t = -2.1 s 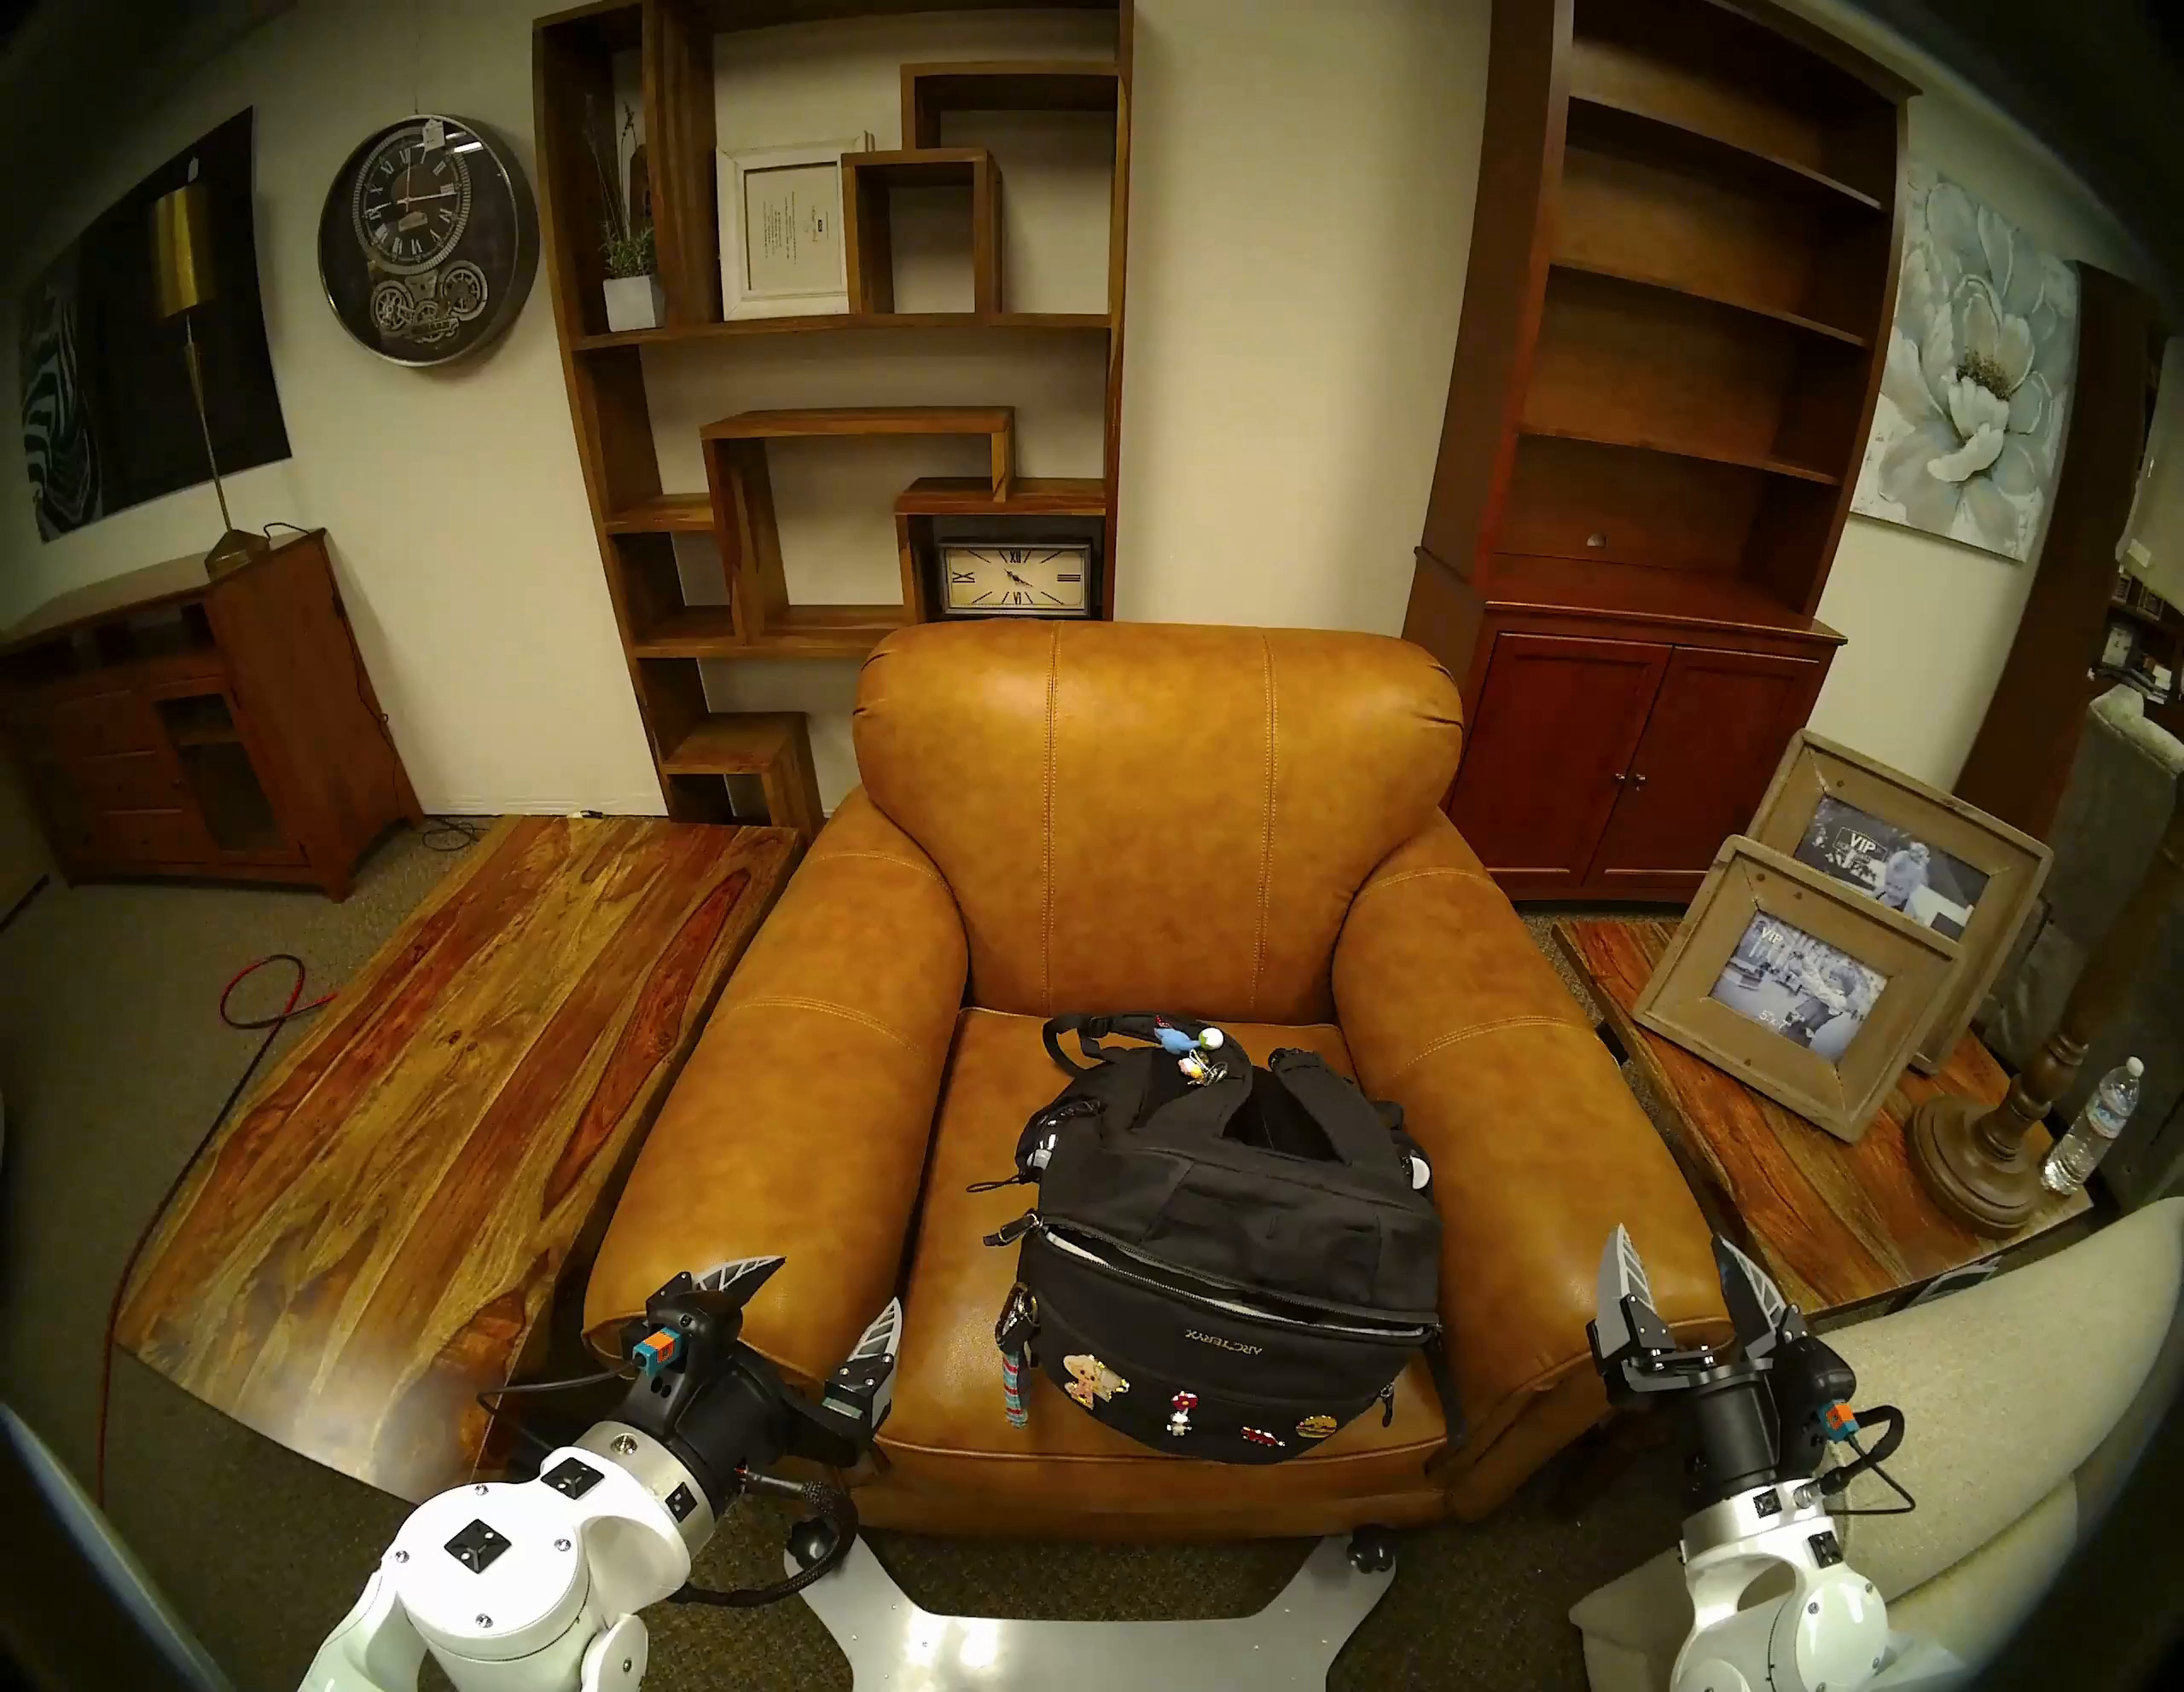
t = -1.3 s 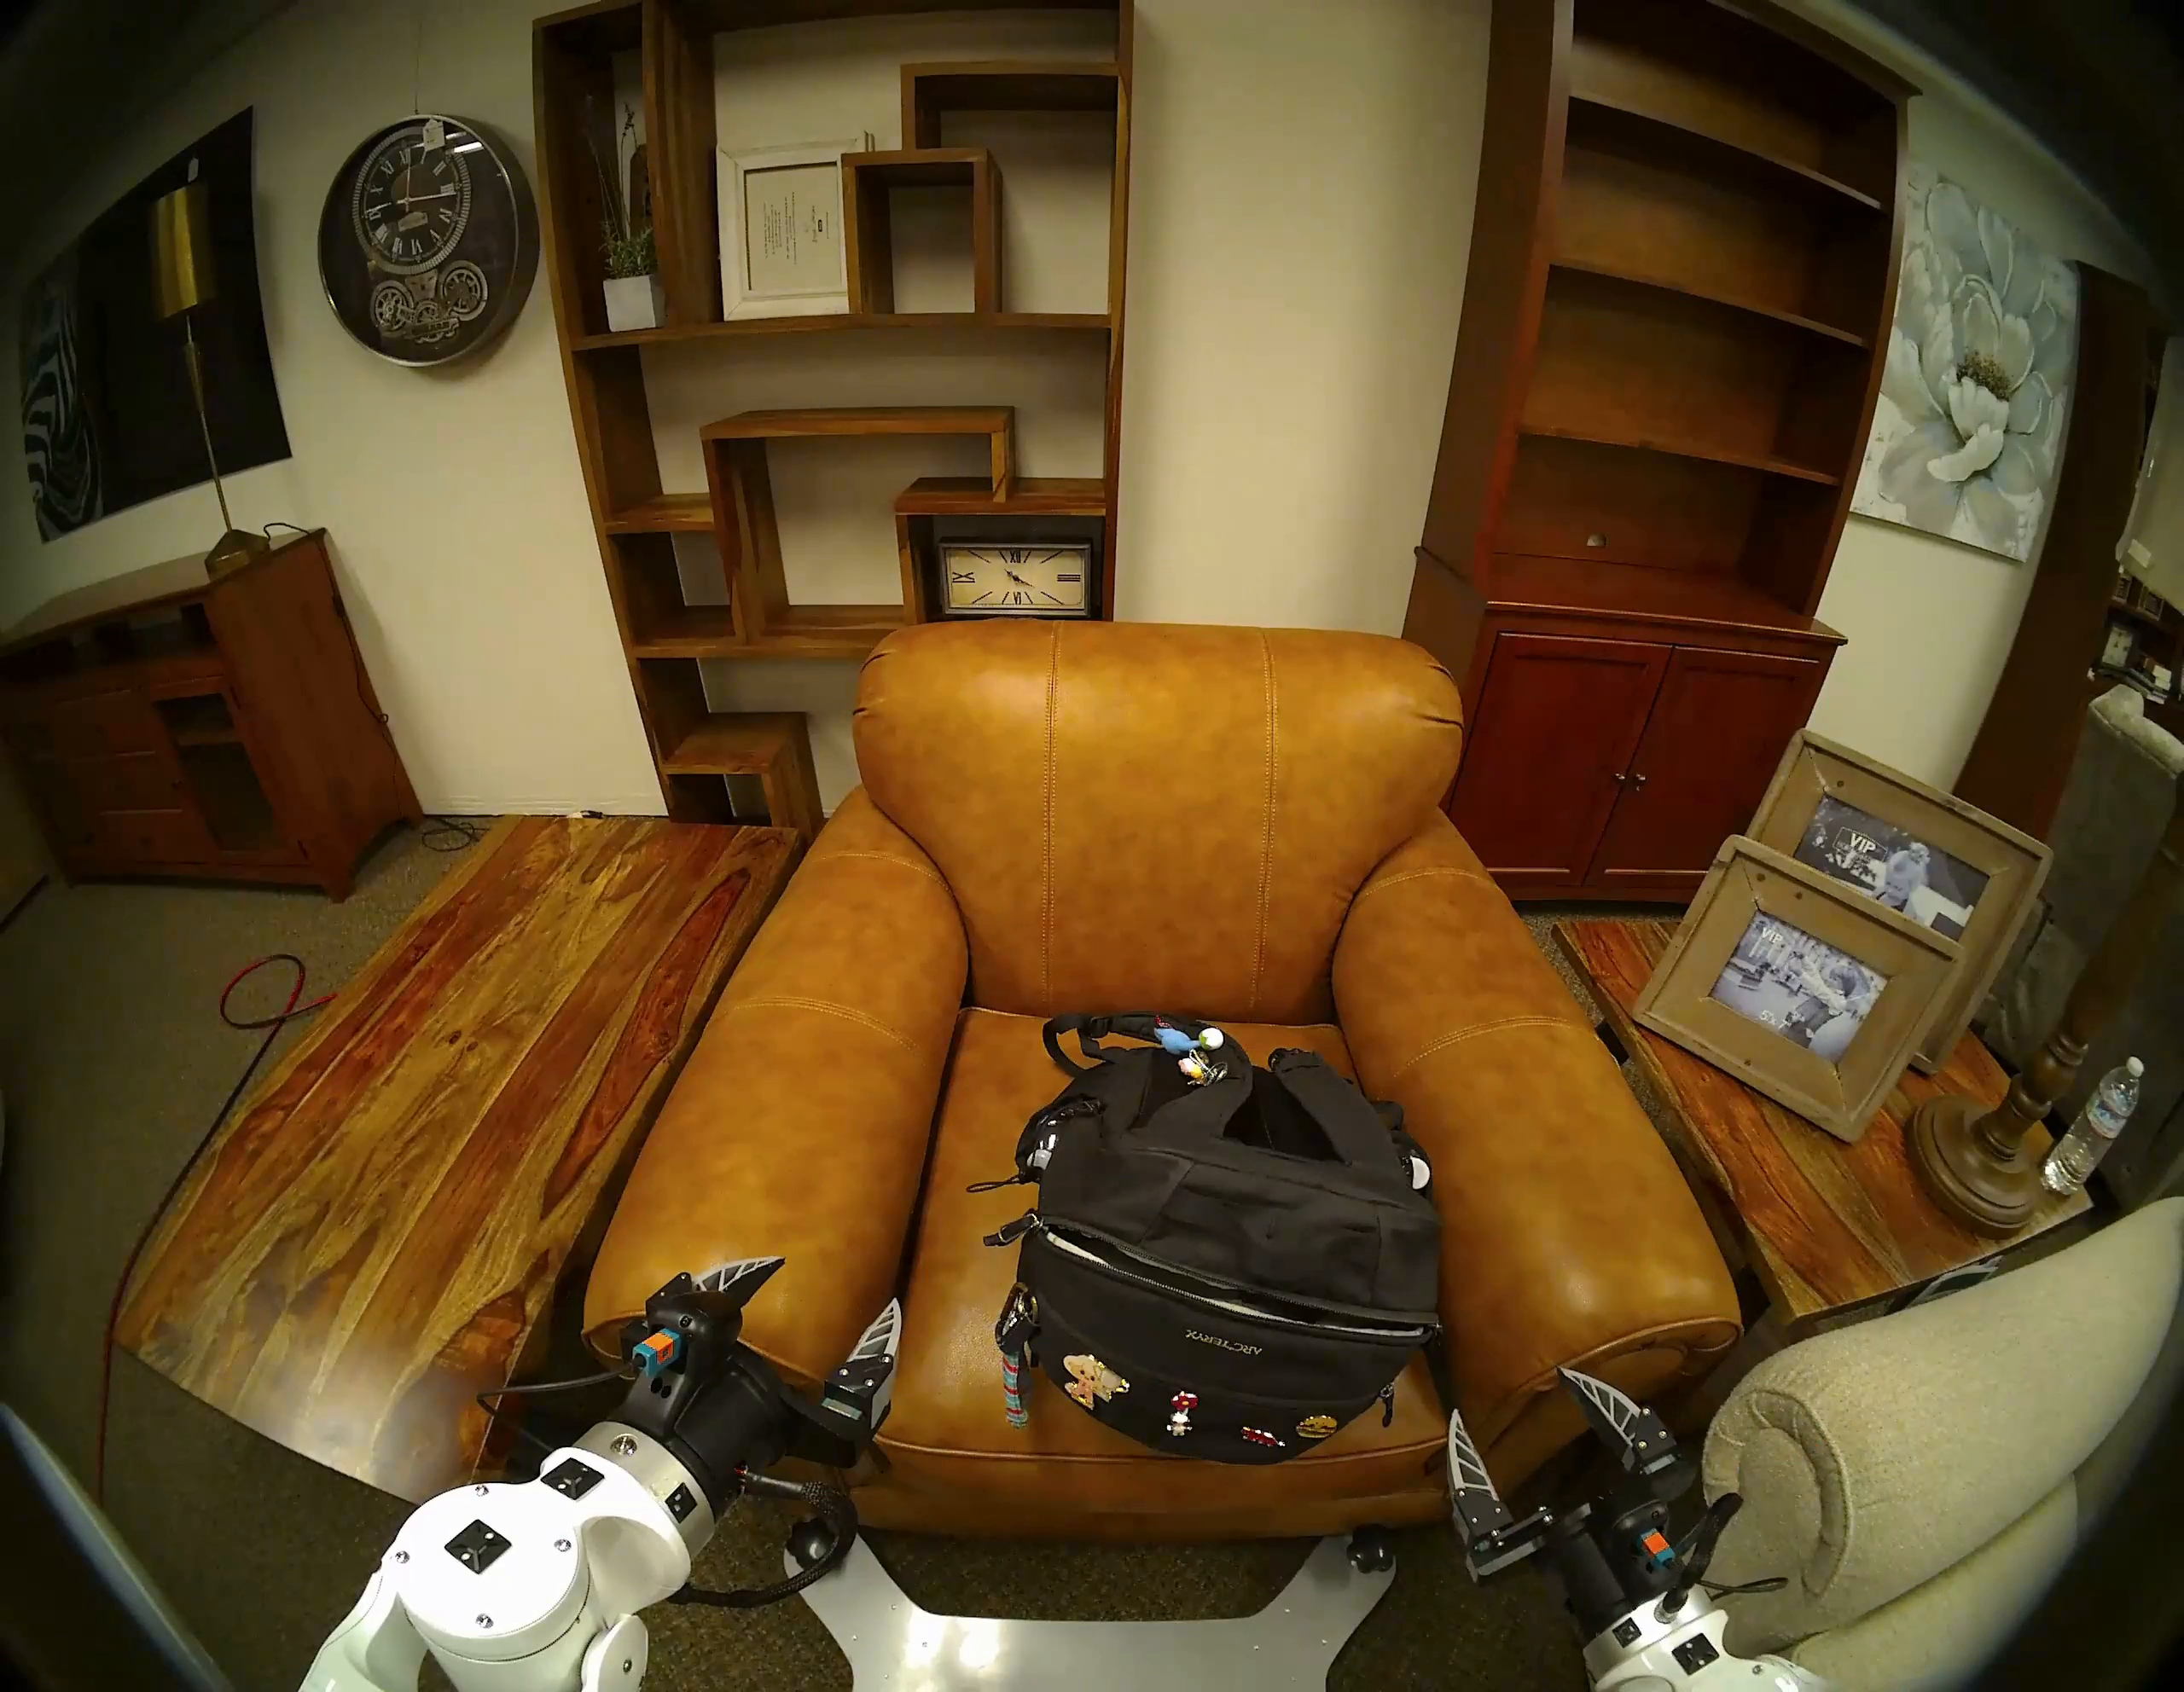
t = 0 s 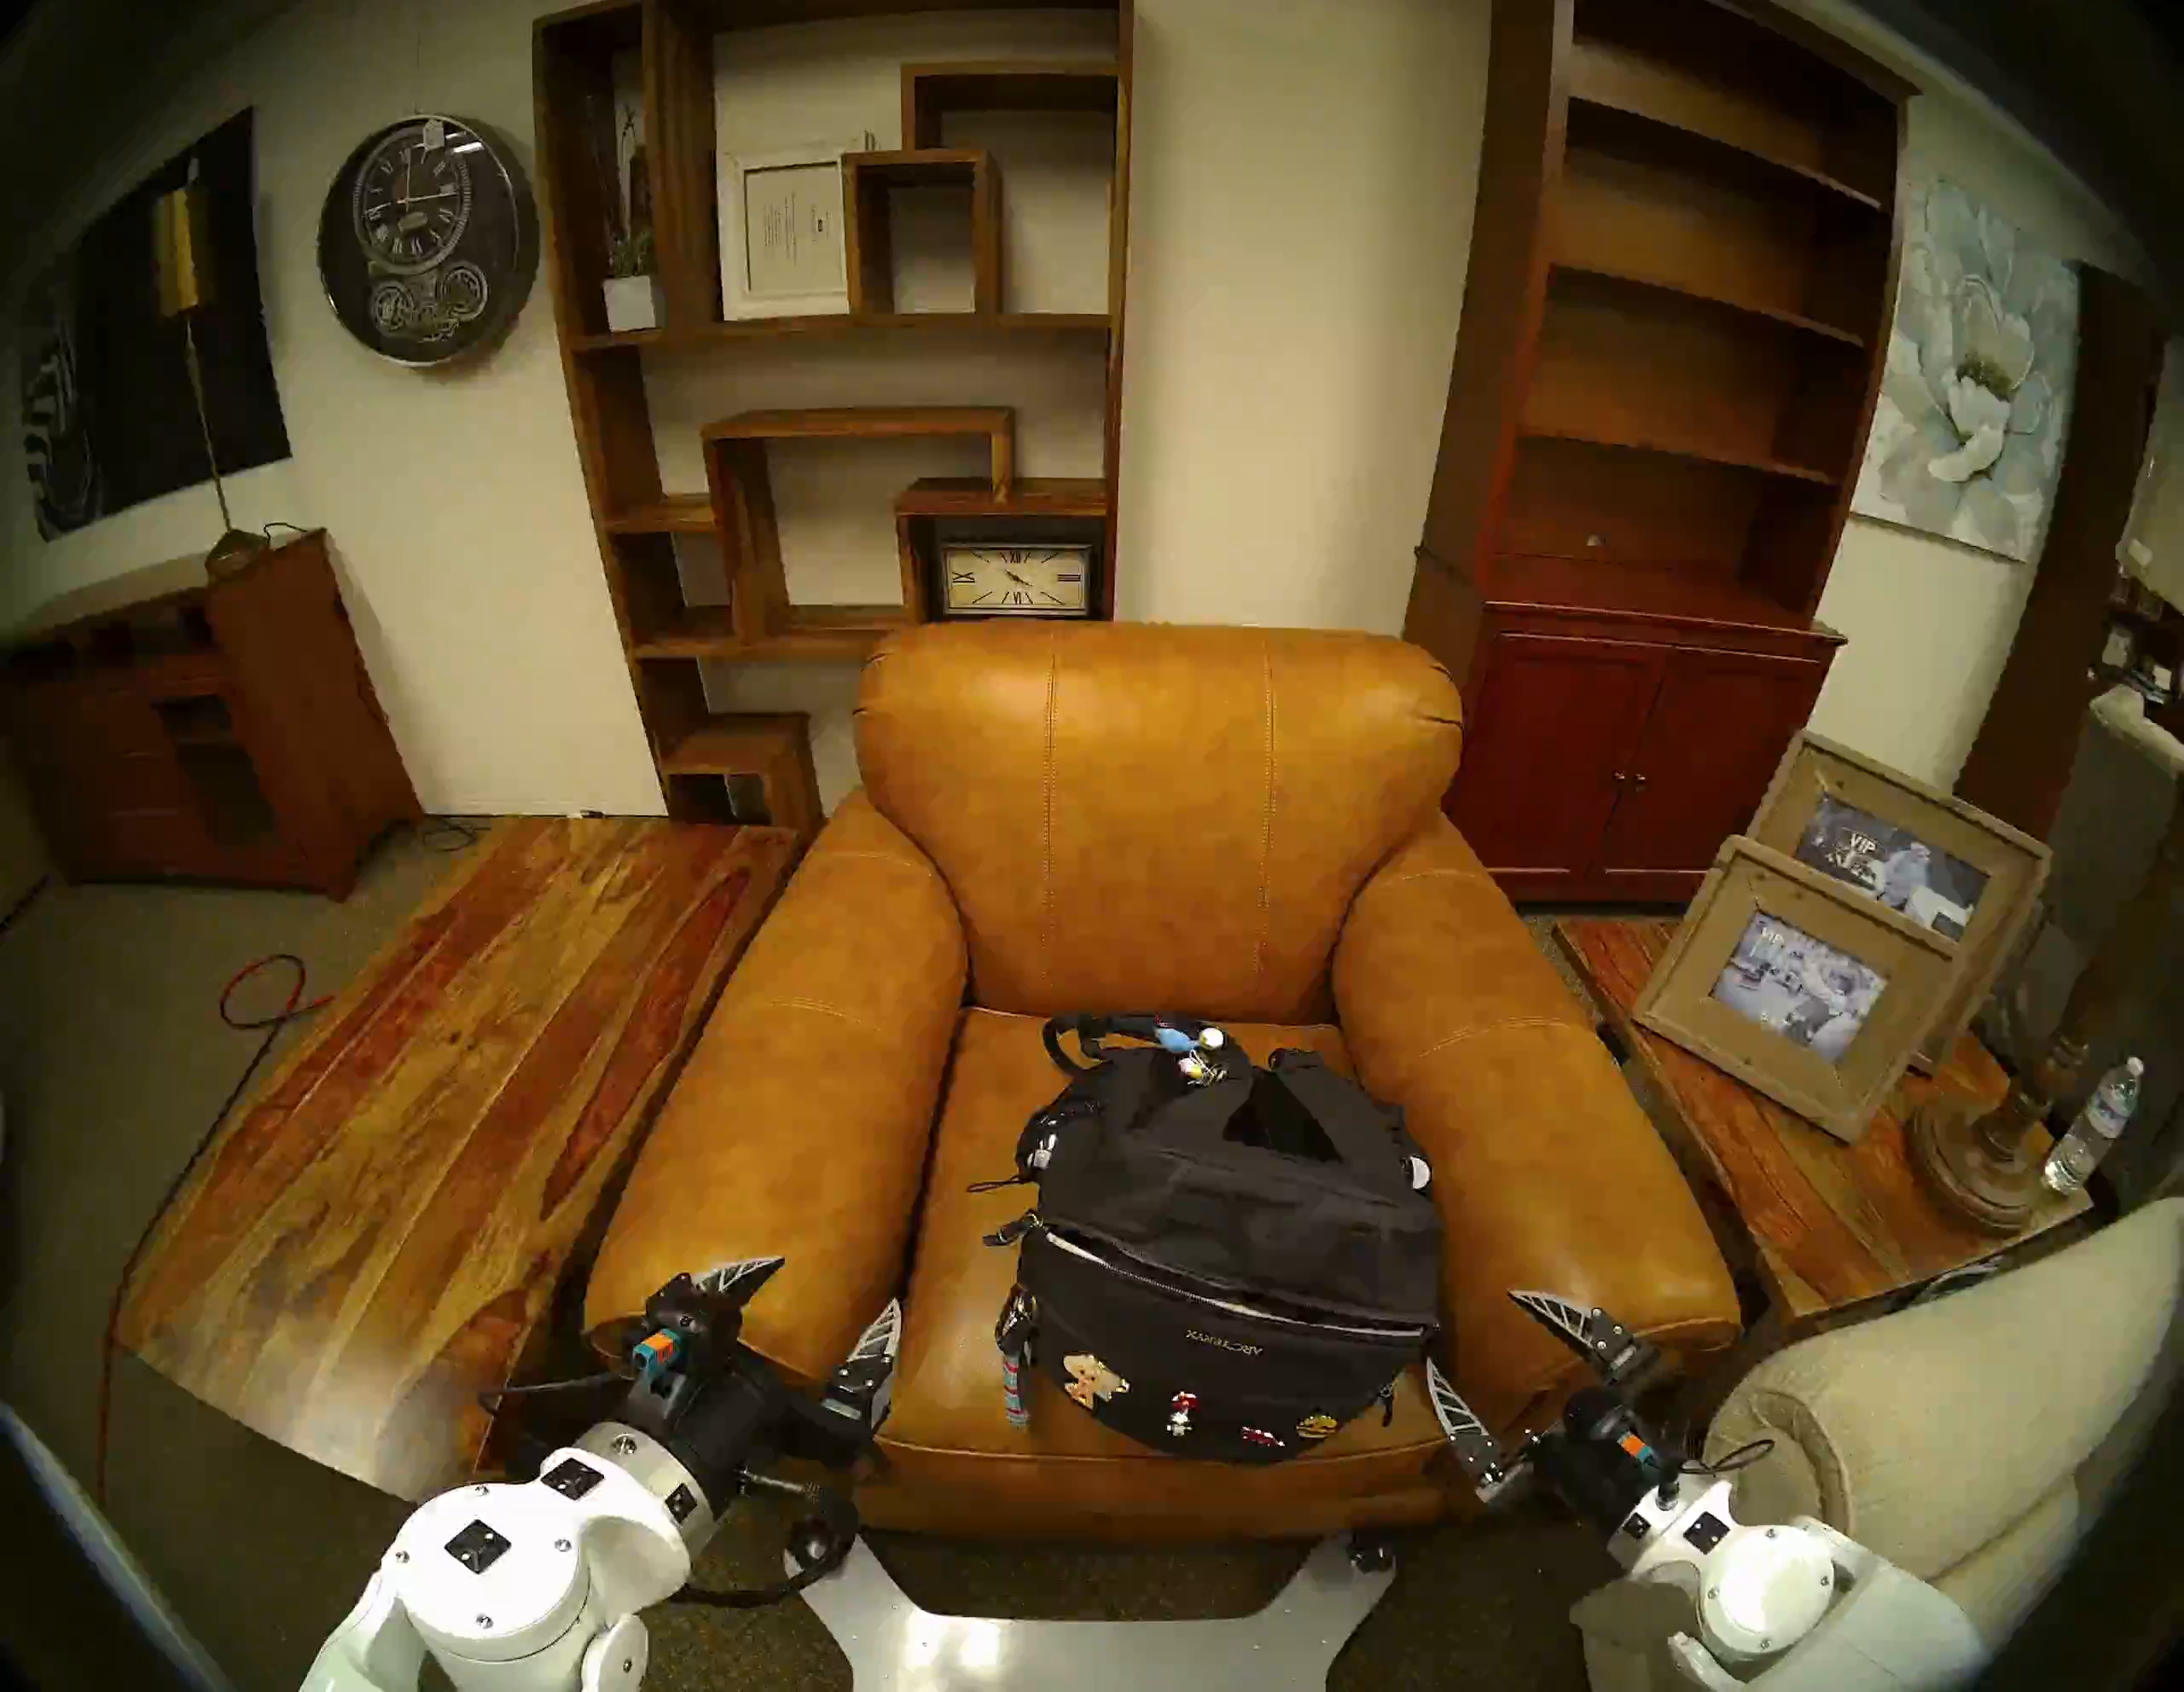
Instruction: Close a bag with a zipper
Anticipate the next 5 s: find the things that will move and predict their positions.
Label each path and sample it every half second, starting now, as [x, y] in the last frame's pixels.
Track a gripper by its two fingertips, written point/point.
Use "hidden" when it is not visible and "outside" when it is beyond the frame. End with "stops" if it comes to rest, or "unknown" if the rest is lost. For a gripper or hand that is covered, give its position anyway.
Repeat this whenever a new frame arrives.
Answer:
robot's right gripper: [1500, 1287]/[1420, 1355] [1478, 1282]/[1402, 1350] [1484, 1254]/[1414, 1315] [1452, 1263]/[1399, 1313] [1436, 1264]/[1387, 1312] [1436, 1279]/[1417, 1300] [1436, 1311]/[1434, 1314] [1442, 1295]/[1439, 1299] [1428, 1295]/[1425, 1299] [1364, 1274]/[1361, 1278] [1318, 1252]/[1316, 1255]

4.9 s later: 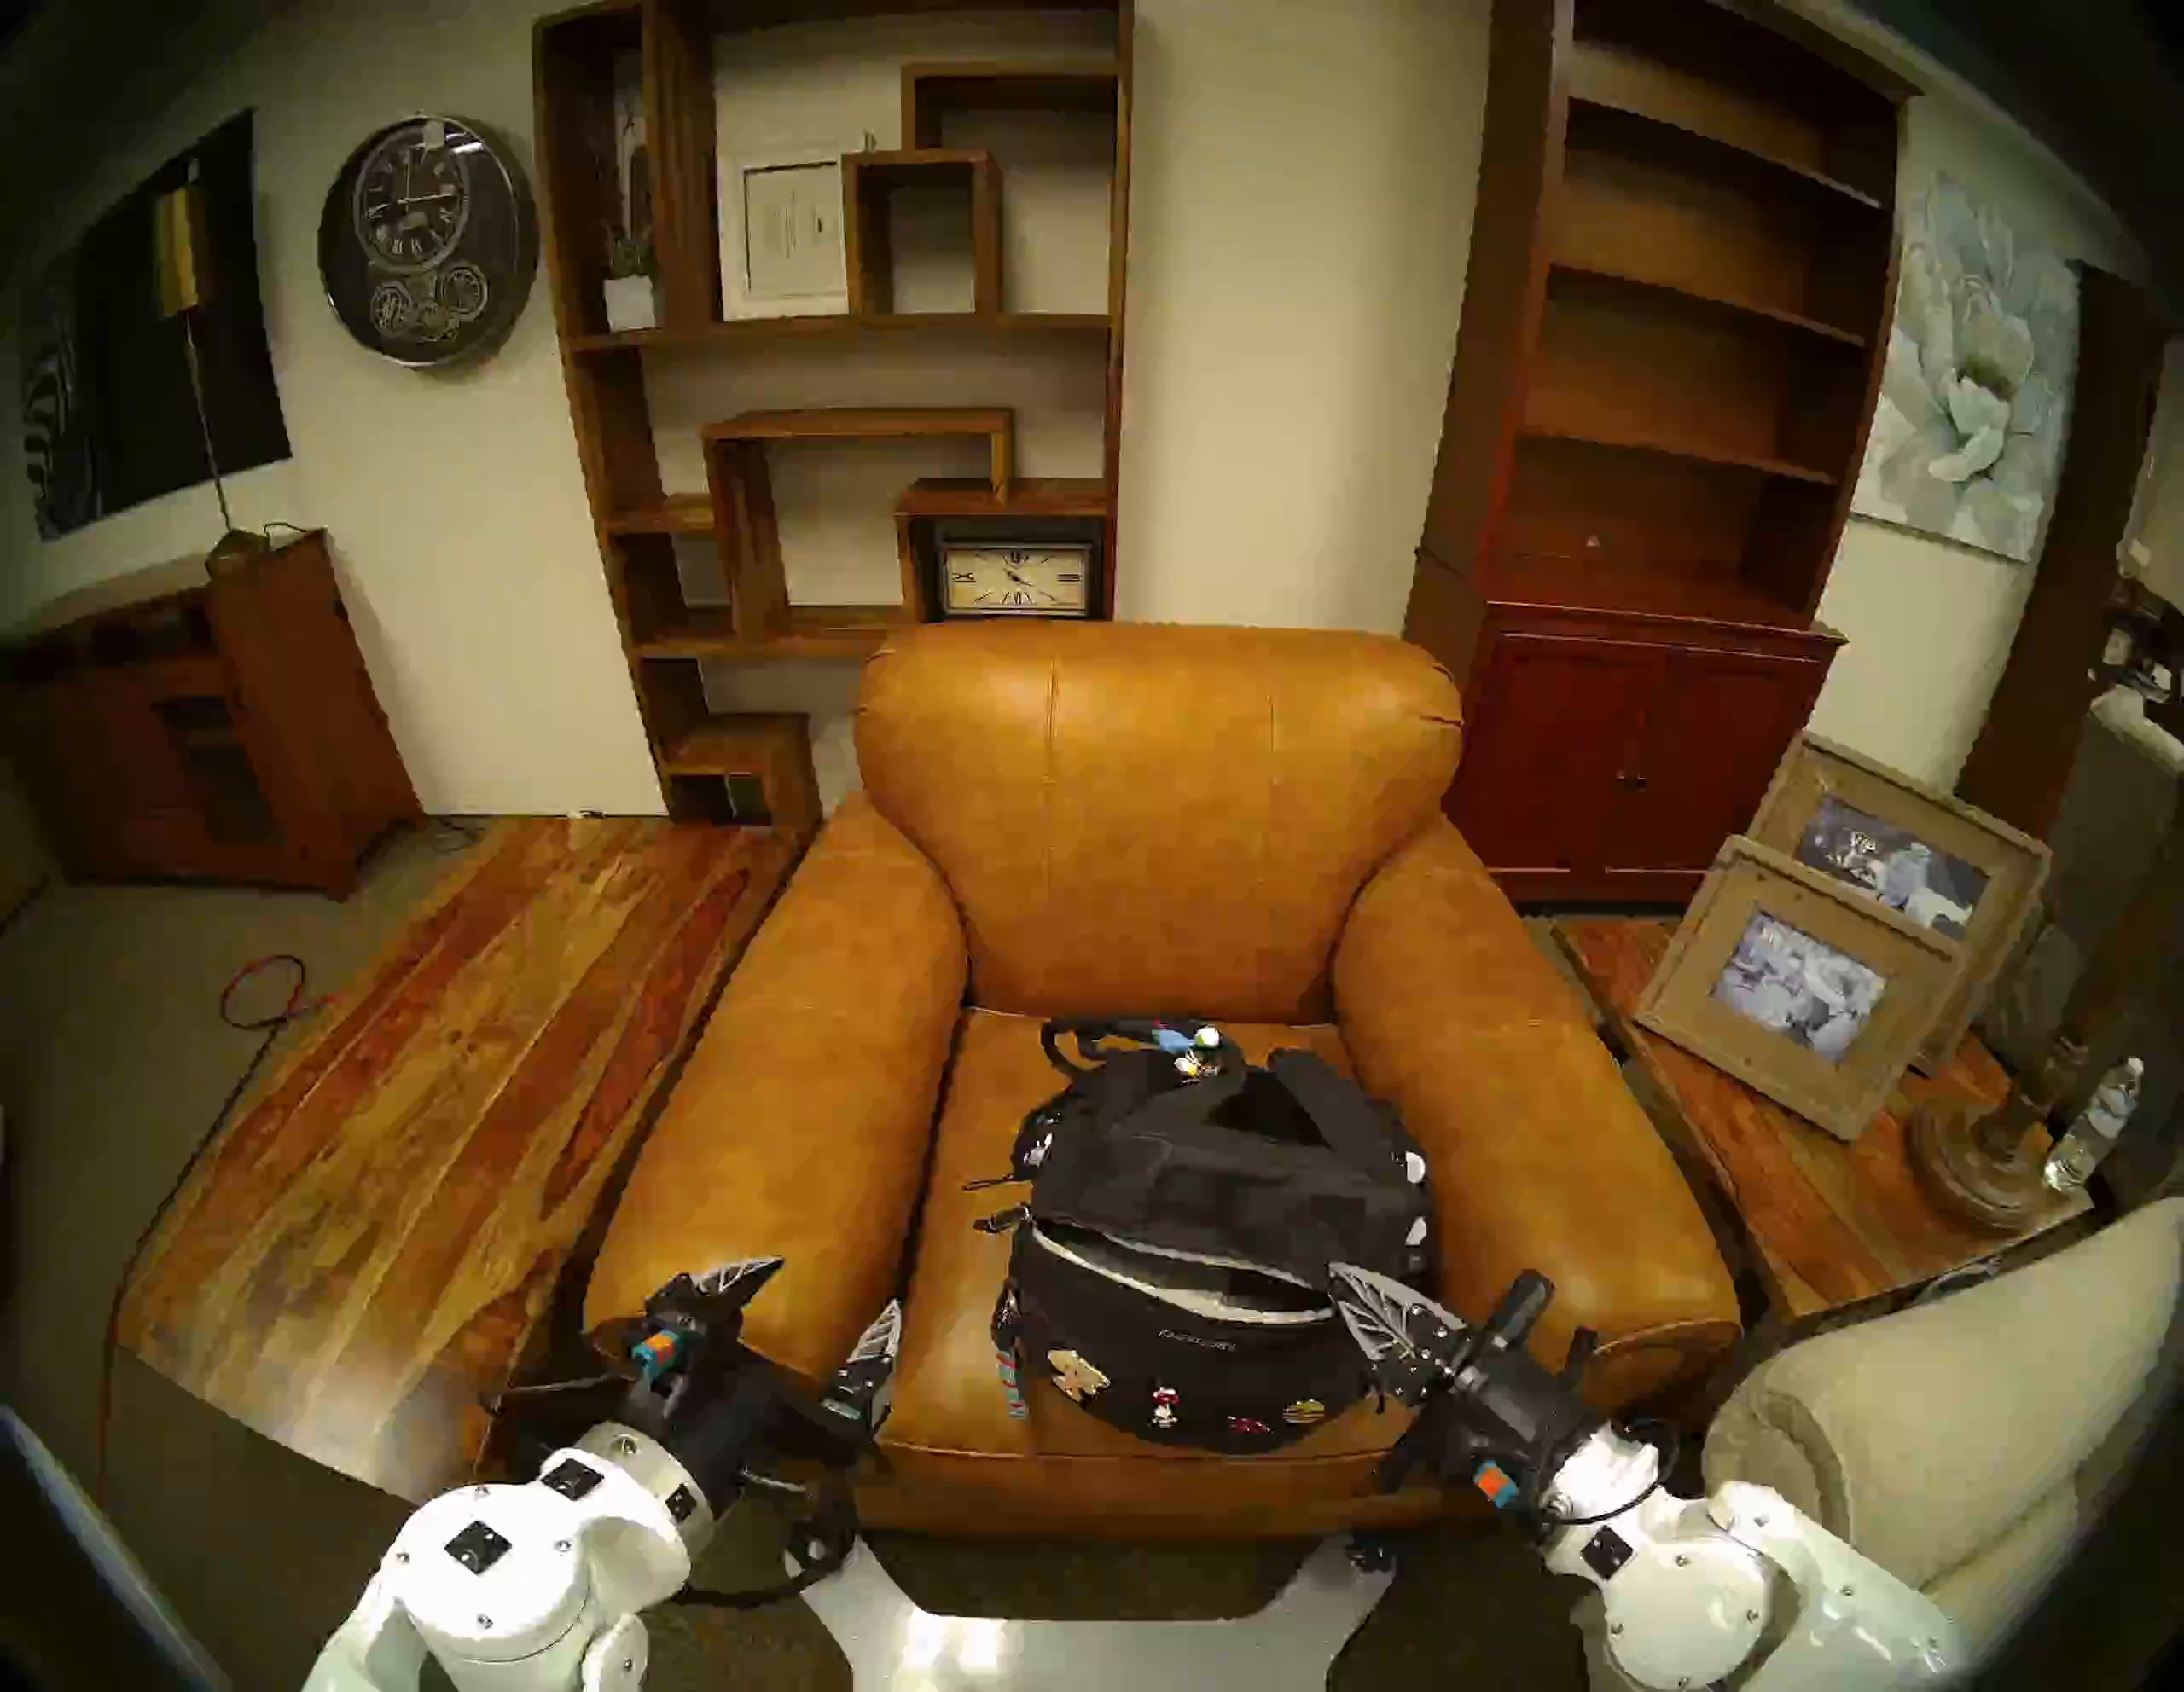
robot's left gripper: [793, 1254]/[901, 1296] [793, 1254]/[901, 1296] [793, 1254]/[901, 1296] [793, 1254]/[901, 1296] [793, 1254]/[901, 1296] [793, 1254]/[901, 1296] [793, 1254]/[901, 1296] [793, 1254]/[901, 1296] [834, 1270]/[940, 1322] [965, 1334]/[1068, 1409] [1039, 1353]/[1139, 1458]
robot's right gripper: [1327, 1256]/[1324, 1260] [1292, 1245]/[1290, 1249] [1235, 1249]/[1232, 1253] [1199, 1262]/[1198, 1266] [1179, 1258]/[1178, 1263] [1158, 1252]/[1157, 1257] [1205, 1171]/[1173, 1268] [1376, 1236]/[1335, 1330] [1464, 1331]/[1419, 1407] [1477, 1380]/[1434, 1442] [1458, 1373]/[1419, 1422]

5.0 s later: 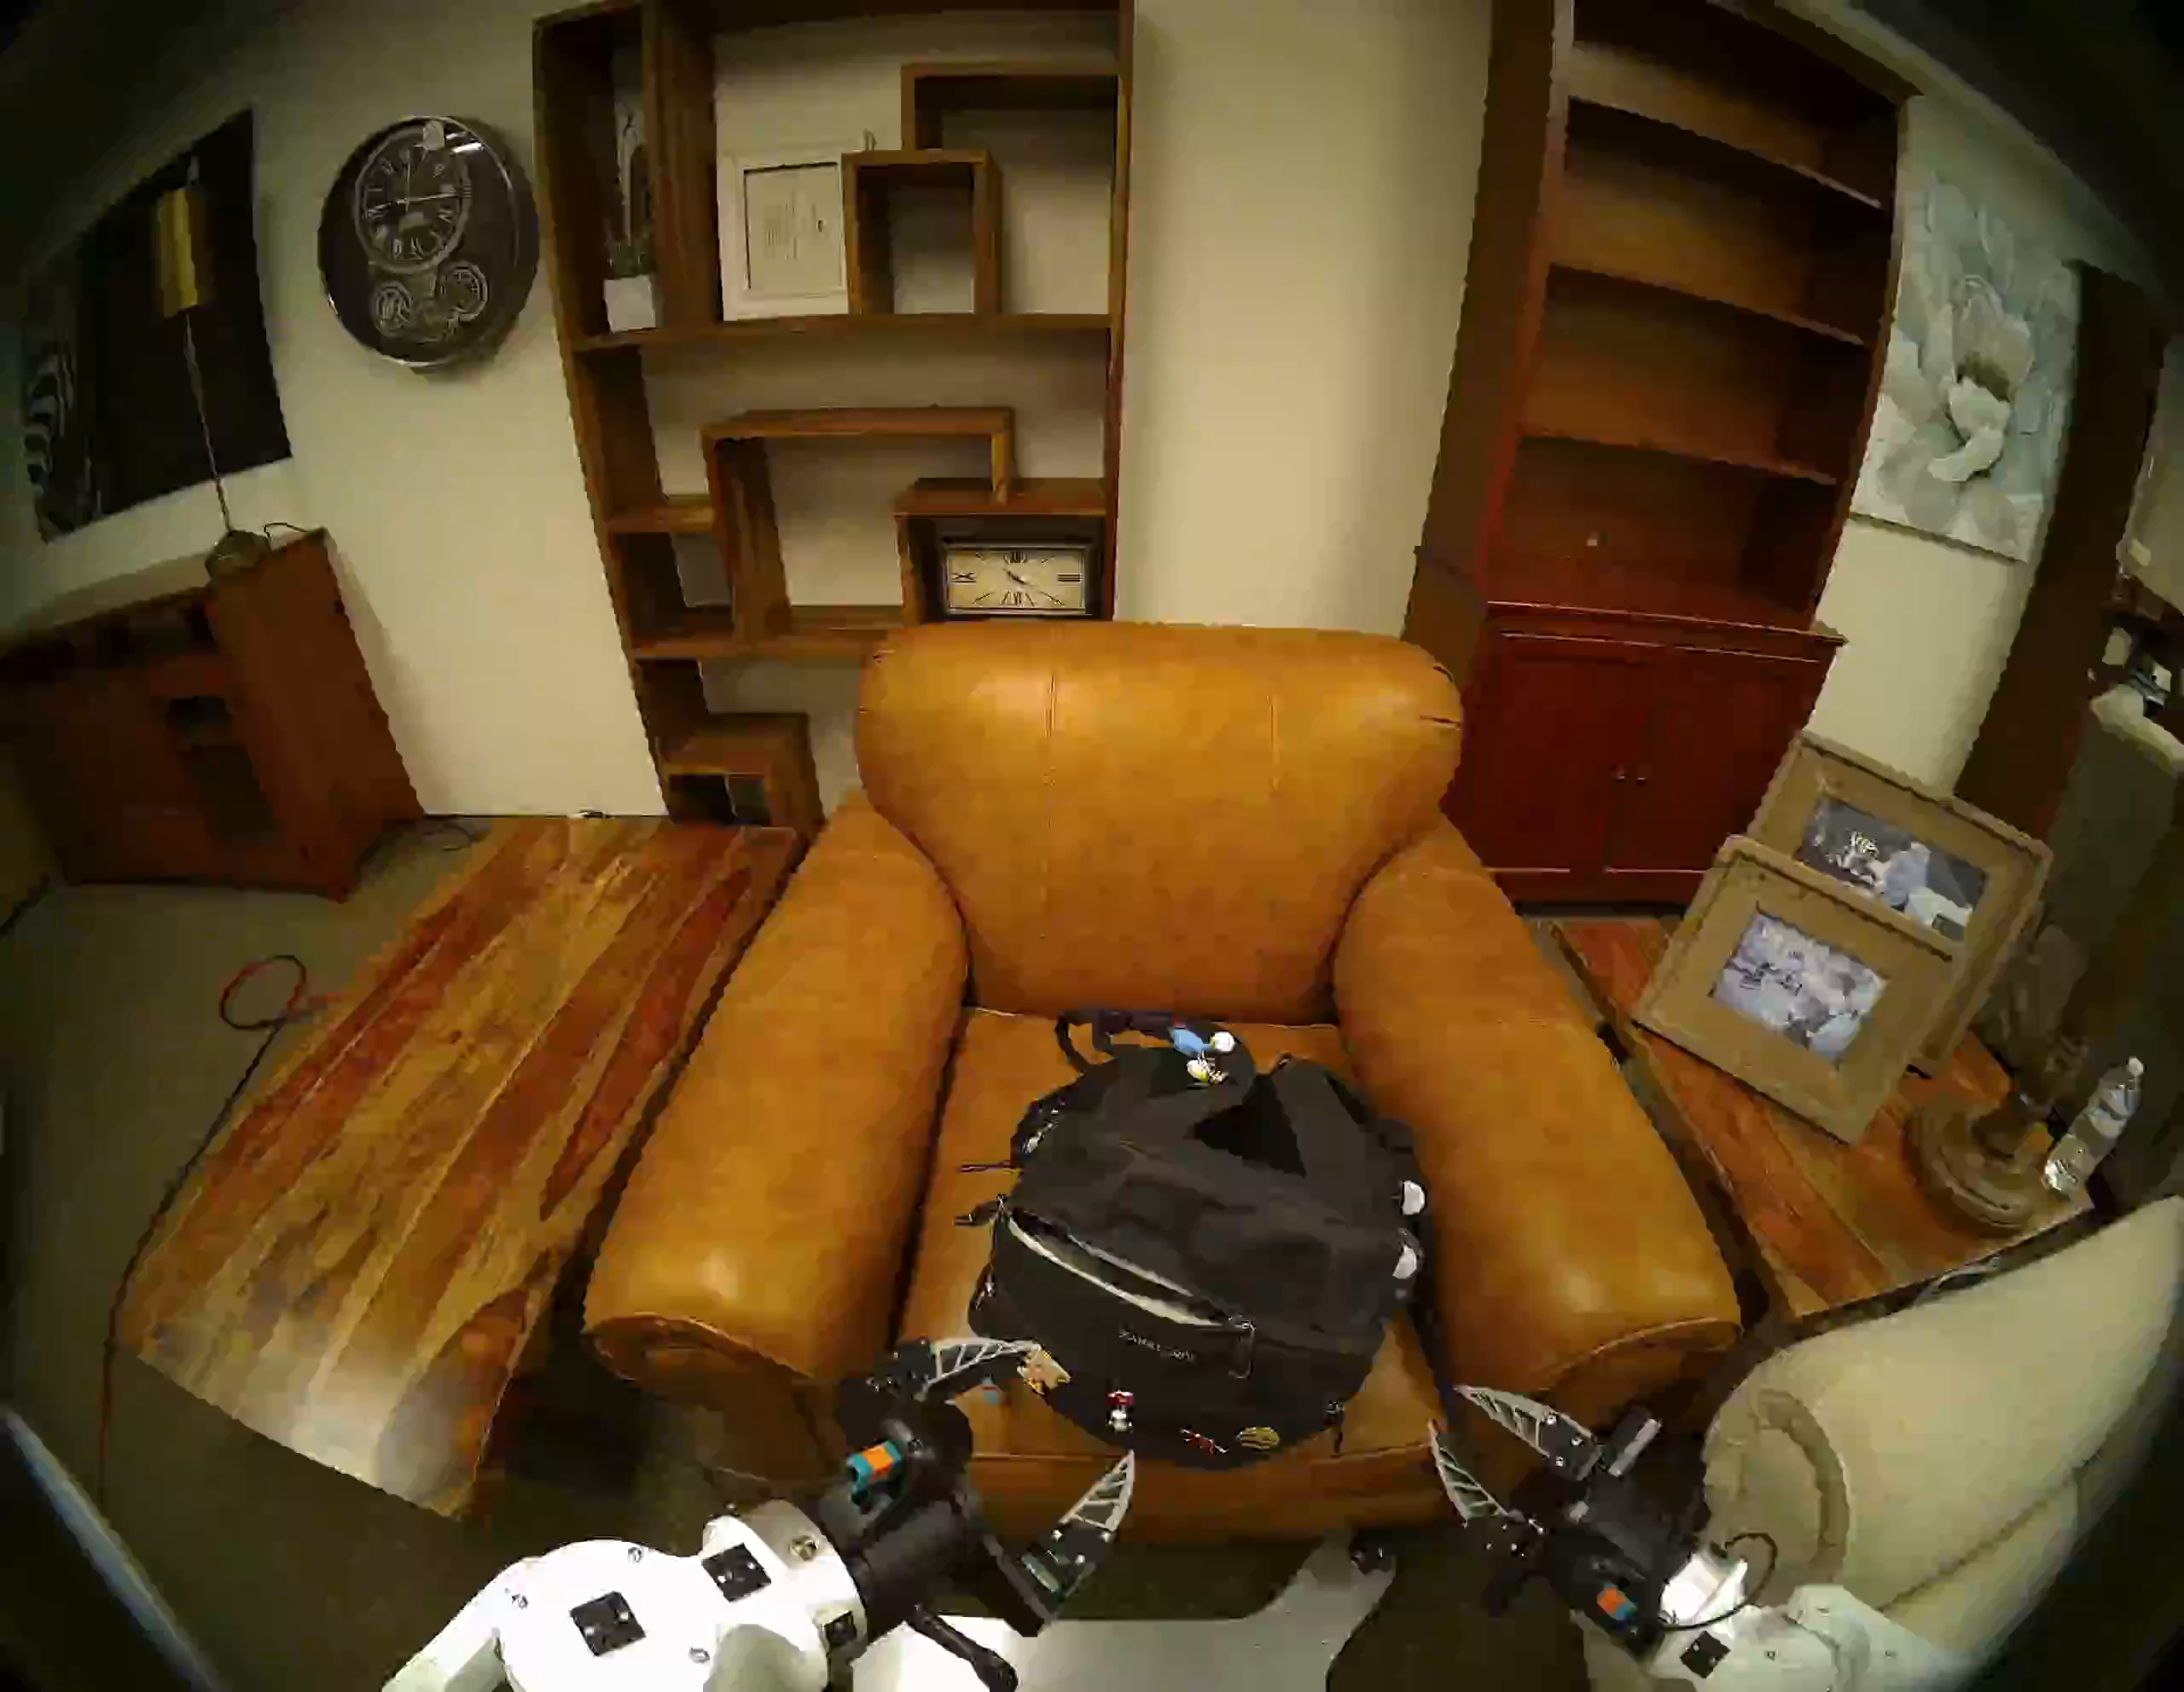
robot's left gripper: [1039, 1353]/[1139, 1458] [1106, 1378]/[1204, 1500] [1164, 1387]/[1251, 1514] [1193, 1342]/[1274, 1464] [1209, 1322]/[1284, 1442] [1211, 1294]/[1278, 1410] [1220, 1272]/[1283, 1386] [1210, 1267]/[1261, 1379] [1228, 1281]/[1264, 1370] [1237, 1301]/[1259, 1354] [1214, 1306]/[1226, 1333]
robot's right gripper: [1458, 1373]/[1419, 1422] [1442, 1356]/[1411, 1394] [1430, 1331]/[1400, 1367] [1433, 1326]/[1403, 1362] [1431, 1324]/[1400, 1360] [1429, 1325]/[1399, 1360] [1428, 1324]/[1398, 1358] [1430, 1324]/[1400, 1358] [1431, 1324]/[1402, 1359] [1432, 1324]/[1402, 1359] [1414, 1332]/[1386, 1367]

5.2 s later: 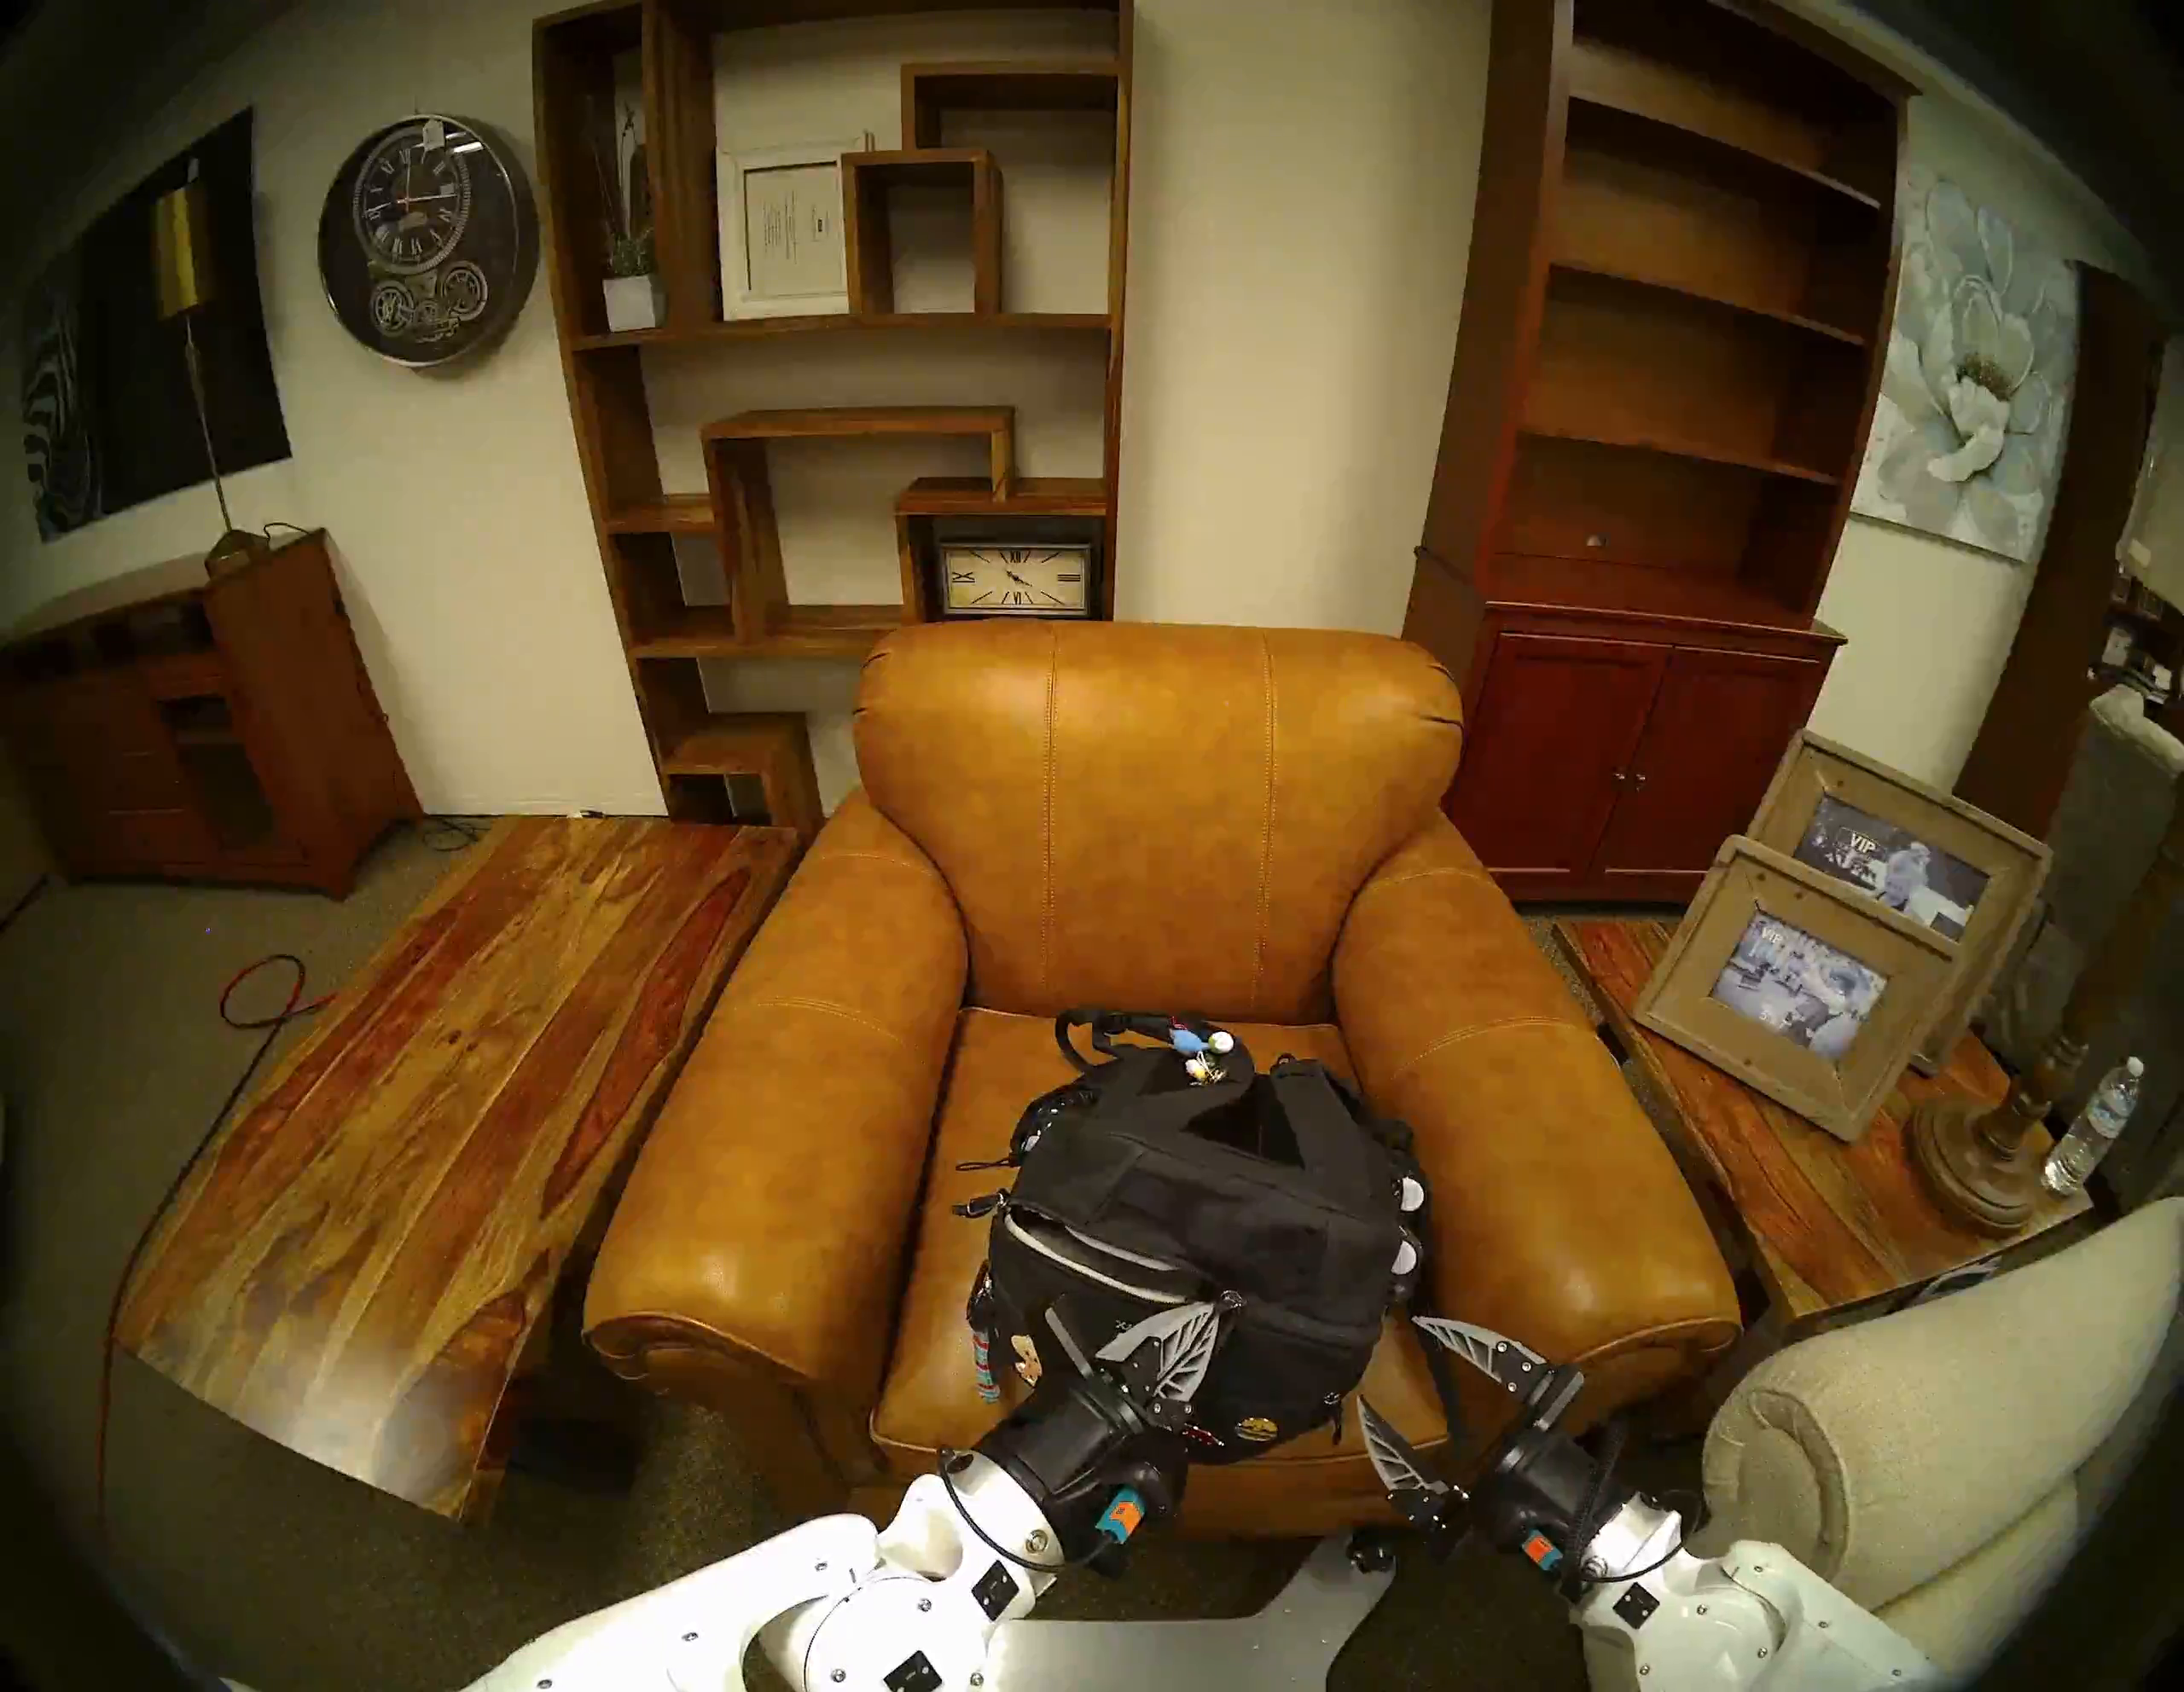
robot's left gripper: [1213, 1308]/[1221, 1325] [1214, 1308]/[1217, 1315] [1203, 1309]/[1206, 1316] [1149, 1296]/[1154, 1302] [1090, 1272]/[1096, 1277] [1039, 1261]/[1045, 1266] [967, 1210]/[970, 1212] [963, 1232]/[966, 1234] stops
robot's right gripper: [1394, 1330]/[1362, 1375] [1355, 1288]/[1311, 1365] [1335, 1291]/[1322, 1313] [1339, 1304]/[1334, 1312] [1343, 1307]/[1339, 1315] [1345, 1312]/[1341, 1320] [1378, 1317]/[1373, 1324] [1397, 1318]/[1392, 1326] stops

